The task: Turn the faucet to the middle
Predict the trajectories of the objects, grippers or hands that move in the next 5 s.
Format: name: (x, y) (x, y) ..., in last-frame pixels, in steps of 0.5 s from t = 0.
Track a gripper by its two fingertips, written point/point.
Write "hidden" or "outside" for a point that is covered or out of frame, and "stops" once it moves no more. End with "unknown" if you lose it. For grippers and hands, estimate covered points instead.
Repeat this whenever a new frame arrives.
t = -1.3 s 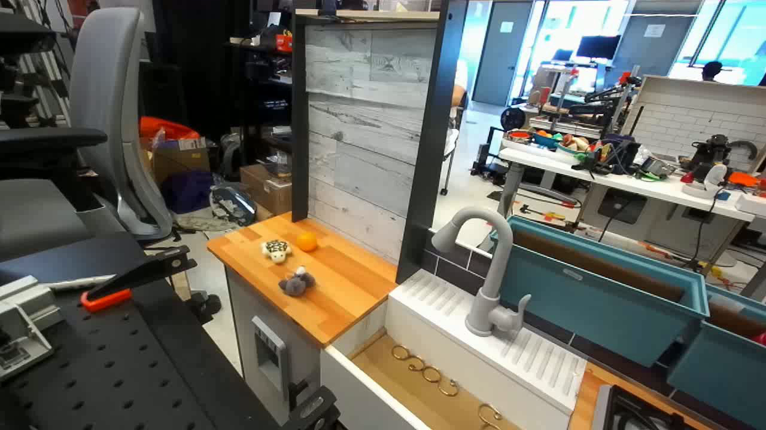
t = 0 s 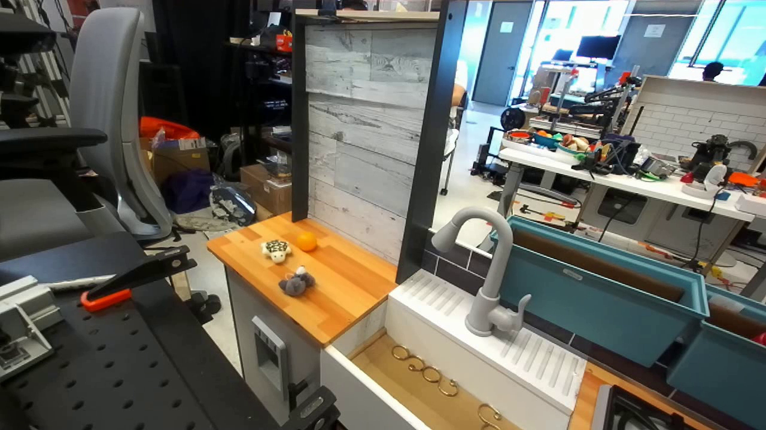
gripper: outside (243, 29)/(223, 49) (327, 111)/(302, 113) (379, 165)/(358, 151) (408, 206)/(393, 186) (431, 232)/(420, 209) (447, 235)/(434, 209) (454, 241)/(440, 215) (462, 257)/(446, 230) (462, 265)/(445, 239) (460, 281)/(441, 254)

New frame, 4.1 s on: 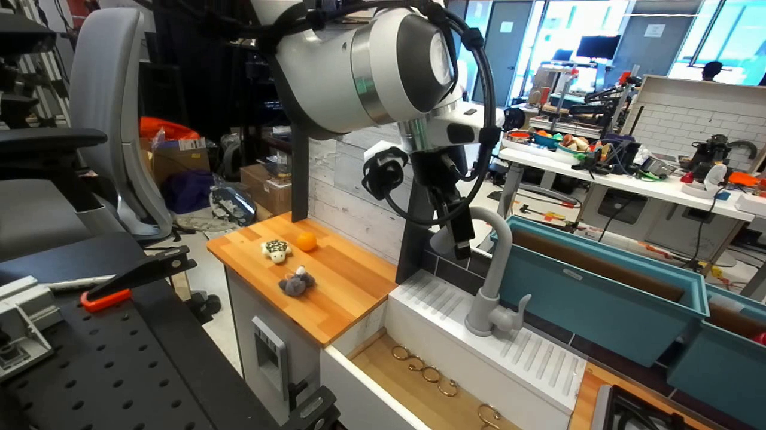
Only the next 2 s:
gripper: (463, 257)/(447, 231) (462, 266)/(445, 240) (457, 287)/(438, 258) (446, 332)/(419, 294) (469, 353)/(427, 304)

